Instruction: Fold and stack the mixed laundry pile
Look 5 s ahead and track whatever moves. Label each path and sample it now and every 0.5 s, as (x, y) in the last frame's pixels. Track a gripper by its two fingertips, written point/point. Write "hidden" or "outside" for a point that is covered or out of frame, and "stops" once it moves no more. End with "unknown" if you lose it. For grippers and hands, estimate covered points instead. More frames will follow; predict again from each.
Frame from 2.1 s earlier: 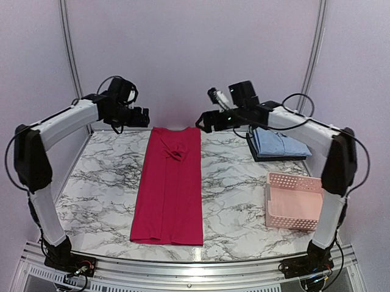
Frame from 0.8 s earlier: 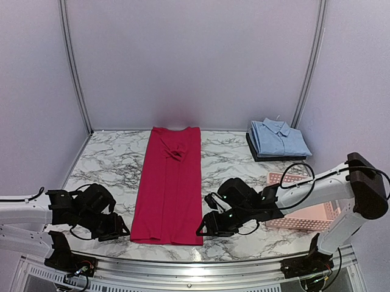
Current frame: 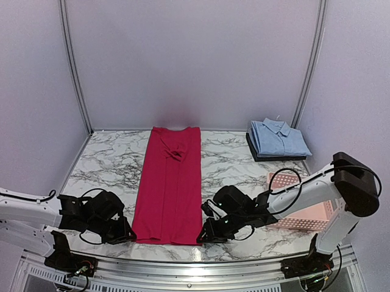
red T-shirt: (171, 187) (171, 183) (172, 179) (172, 174) (172, 166) (172, 163) stops
robot's left gripper: (131, 239)/(136, 238) (138, 239)/(138, 239) (144, 210)/(144, 210) (146, 191)/(146, 191) (148, 170)/(148, 170) (148, 158)/(148, 158) (149, 154)/(149, 154) (139, 156)/(149, 151) (142, 155)/(146, 153) (153, 154)/(157, 152) (139, 155)/(153, 145)
robot's right gripper: (197, 241)/(201, 241) (201, 240)/(201, 240) (198, 211)/(198, 211) (198, 190)/(198, 190) (198, 165)/(198, 165) (197, 157)/(197, 157) (199, 153)/(199, 153) (195, 150)/(201, 153) (194, 154)/(197, 155) (186, 159)/(189, 160) (189, 145)/(197, 153)

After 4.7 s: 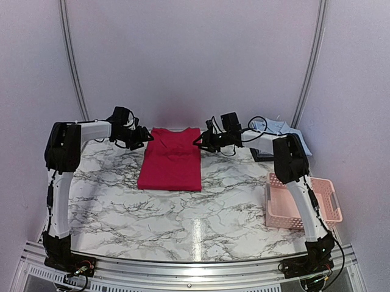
red T-shirt: (171, 161) (171, 161) (172, 161) (172, 162) (172, 162) (172, 162) (173, 164) (173, 166) (174, 164) (177, 195) (177, 196)
robot's left gripper: (144, 145)/(154, 139) (156, 169)/(169, 157) (153, 184)/(163, 171) (133, 186)/(143, 176) (135, 193)/(141, 188) (142, 191)/(142, 191) (141, 202)/(141, 202) (140, 168)/(140, 168) (152, 163)/(152, 163) (149, 195)/(149, 195) (145, 179)/(145, 179)
robot's right gripper: (193, 144)/(198, 147) (169, 161)/(177, 170) (183, 179)/(189, 189) (198, 182)/(203, 187) (200, 189)/(204, 191) (201, 190)/(201, 190) (205, 204)/(205, 204) (202, 164)/(202, 164) (198, 161)/(198, 161) (205, 192)/(205, 192) (209, 184)/(209, 184)

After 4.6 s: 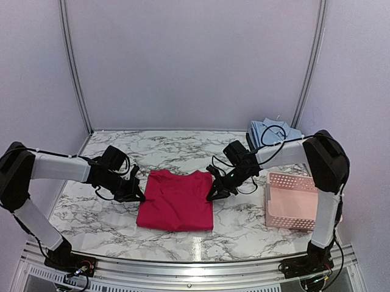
red T-shirt: (177, 202) (178, 194) (178, 186) (179, 185) (179, 185) (181, 184) (182, 183) (184, 180) (185, 179) stops
robot's left gripper: (144, 198)/(144, 198) (146, 173)/(146, 173) (150, 160)/(150, 160) (152, 162)/(152, 162) (153, 162)/(153, 162) (155, 164)/(155, 164) (156, 160)/(156, 160) (142, 153)/(158, 146) (167, 148)/(179, 138) (158, 158)/(168, 146) (176, 156)/(188, 144)
robot's right gripper: (208, 198)/(208, 198) (211, 177)/(211, 177) (211, 161)/(211, 161) (209, 164)/(209, 164) (211, 164)/(211, 164) (212, 165)/(212, 165) (215, 165)/(215, 165) (213, 150)/(223, 153) (195, 141)/(202, 148) (202, 150)/(208, 158) (187, 156)/(193, 166)

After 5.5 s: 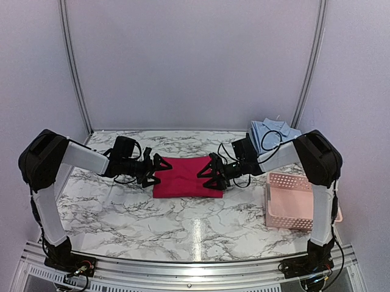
red T-shirt: (186, 178) (187, 178) (187, 179) (187, 179) (188, 178) (187, 178) (186, 178) (185, 178) (187, 178) (188, 179) (195, 182)
robot's left gripper: (161, 181)/(172, 168) (169, 190)/(179, 177) (160, 177)/(169, 164) (166, 162)/(175, 150) (148, 156)/(165, 153) (199, 174)/(207, 189) (218, 193)/(220, 203) (215, 191)/(215, 191) (219, 183)/(219, 183) (218, 184)/(220, 187) (173, 142)/(193, 152)
robot's right gripper: (197, 176)/(204, 185) (189, 185)/(194, 195) (201, 177)/(206, 188) (197, 160)/(202, 169) (207, 151)/(214, 159) (227, 166)/(236, 174) (230, 167)/(238, 176) (225, 171)/(236, 184) (211, 173)/(219, 187) (209, 178)/(210, 179) (216, 178)/(216, 178)

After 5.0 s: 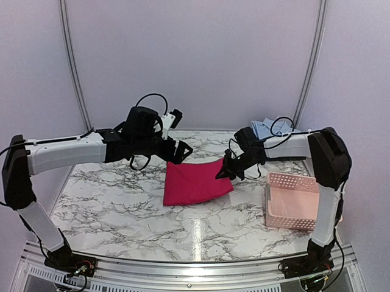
red T-shirt: (196, 182) (236, 160) (225, 175) (203, 186) (199, 186) (193, 193) (180, 209) (179, 210) (180, 209) (183, 203) (182, 200)
robot's left gripper: (173, 142)/(193, 152) (141, 162)/(161, 168) (115, 164)/(136, 168) (104, 169)/(124, 166) (126, 176)/(144, 172) (139, 178)/(155, 173) (143, 176)/(153, 174) (152, 180)/(160, 178) (158, 181)/(158, 181) (152, 178)/(153, 178) (150, 167)/(162, 166)
robot's right gripper: (216, 178)/(216, 178) (244, 150)/(244, 150) (207, 162)/(207, 162) (147, 188)/(164, 183) (194, 162)/(206, 161) (179, 208)/(189, 205) (210, 172)/(217, 170) (214, 195)/(219, 194) (216, 195)/(216, 195) (215, 183)/(219, 182) (207, 177)/(214, 177)

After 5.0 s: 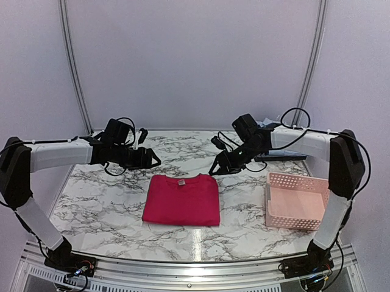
red T-shirt: (182, 201) (182, 191) (182, 190) (182, 190) (182, 190) (183, 189) (183, 189) (183, 188) (186, 185) (201, 170) (218, 152)
robot's left gripper: (149, 165)/(161, 164) (150, 178)/(161, 175) (172, 160)/(186, 170) (202, 201)/(207, 217) (207, 207)/(208, 209) (209, 197)/(209, 197) (208, 197)/(208, 198) (208, 196)/(208, 196) (206, 195)/(208, 199) (175, 161)/(193, 175) (171, 167)/(190, 180)
robot's right gripper: (209, 175)/(217, 175) (198, 184)/(204, 185) (214, 169)/(221, 172) (223, 186)/(230, 191) (220, 188)/(231, 199) (211, 185)/(220, 202) (202, 187)/(205, 196) (199, 183)/(202, 188) (200, 182)/(201, 183) (208, 161)/(208, 161) (229, 136)/(229, 136)

